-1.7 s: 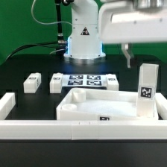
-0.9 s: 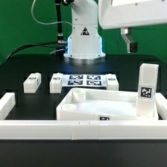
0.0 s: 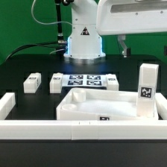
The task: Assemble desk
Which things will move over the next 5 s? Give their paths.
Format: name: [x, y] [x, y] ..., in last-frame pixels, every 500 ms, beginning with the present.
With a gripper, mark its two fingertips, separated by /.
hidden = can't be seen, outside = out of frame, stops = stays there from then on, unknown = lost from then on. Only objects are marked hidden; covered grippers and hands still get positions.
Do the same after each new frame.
white desk leg: [112, 82] [112, 82] [112, 82] [112, 82] [112, 82] [112, 82] [112, 82] [111, 83] [107, 80] [102, 73] [97, 66]
white desk top: [107, 108] [107, 108] [107, 108] [107, 108] [107, 108] [107, 108] [109, 108] [112, 109] stops
white desk leg: [147, 91] [147, 91] [147, 91] [147, 91] [147, 91] [148, 91] [151, 90] [154, 88] stops
gripper: [131, 56]/[164, 54] [111, 69]/[138, 67] [110, 68]/[136, 66] [104, 70]/[128, 68] [101, 80]/[124, 78] [101, 81]/[124, 79] [99, 84]/[121, 85] [104, 85]/[116, 86] [104, 85]/[114, 86] [102, 69]/[113, 69] [87, 62]/[99, 61]

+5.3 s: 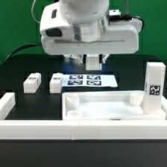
white desk leg: [93, 62] [94, 58] [90, 57] [87, 53] [83, 56] [73, 60] [67, 63] [69, 69] [73, 77] [75, 83] [78, 84]
gripper: [88, 60]/[100, 60] [83, 48]/[97, 46] [80, 45]/[95, 44] [78, 38]/[93, 37] [77, 40]/[92, 39] [63, 40]/[78, 40] [59, 43]/[75, 44] [64, 50]/[79, 51] [66, 60]/[81, 60] [68, 63]/[83, 64] [72, 65]/[87, 66]

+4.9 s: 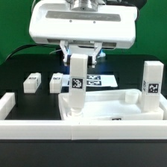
white desk leg: [152, 86] [153, 87] [153, 87] [153, 87] [153, 87] [153, 87] [153, 87] [155, 86] stops
gripper: [71, 64]/[87, 65] [71, 68]/[86, 69] [70, 68]/[86, 69] [62, 67]/[95, 70] [55, 63]/[90, 65] [59, 57]/[94, 56] [64, 73]/[99, 71] [72, 72]/[88, 72] [70, 73]/[82, 74] [73, 72]/[75, 75] [74, 72]/[85, 77]

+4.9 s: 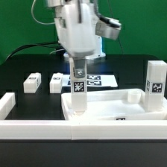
gripper: [75, 72]/[80, 76] [72, 73]/[95, 77] [61, 75]/[95, 74] [68, 75]/[89, 75] [71, 75]/[85, 75] [70, 75]/[81, 76] [71, 74]/[78, 77] [73, 74]/[76, 77] [76, 74]/[74, 78] stops

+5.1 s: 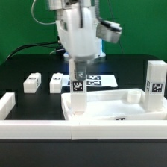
white desk leg: [78, 87] [78, 87] [78, 87] [81, 87] [83, 87] [84, 87] [84, 88] [84, 88] [84, 88] stops
gripper: [76, 74]/[77, 77] [71, 71]/[91, 76] [65, 75]/[97, 76] [73, 75]/[87, 76] [74, 75]/[86, 77] [76, 75]/[84, 78] [78, 75]/[82, 78] [79, 74]/[82, 79] [75, 69]/[95, 74] [67, 73]/[100, 75] [77, 73]/[91, 75]

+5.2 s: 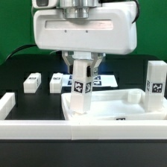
white desk leg: [82, 88] [80, 88] [79, 89] [78, 89] [78, 89] [77, 89] [76, 89] [75, 89] [78, 90] stops
white desk top: [112, 108] [112, 108] [115, 109] [117, 110] stops
white desk leg: [156, 86] [156, 86] [158, 89] [160, 91] stops
gripper: [76, 74]/[89, 75] [76, 74]/[80, 77] [76, 75]/[75, 77] [78, 74]/[91, 77] [65, 76]/[96, 76] [66, 79]/[87, 78] [71, 78]/[82, 79] [77, 78]/[77, 81] [75, 77]/[80, 82] [67, 78]/[90, 80] [64, 79]/[93, 79]

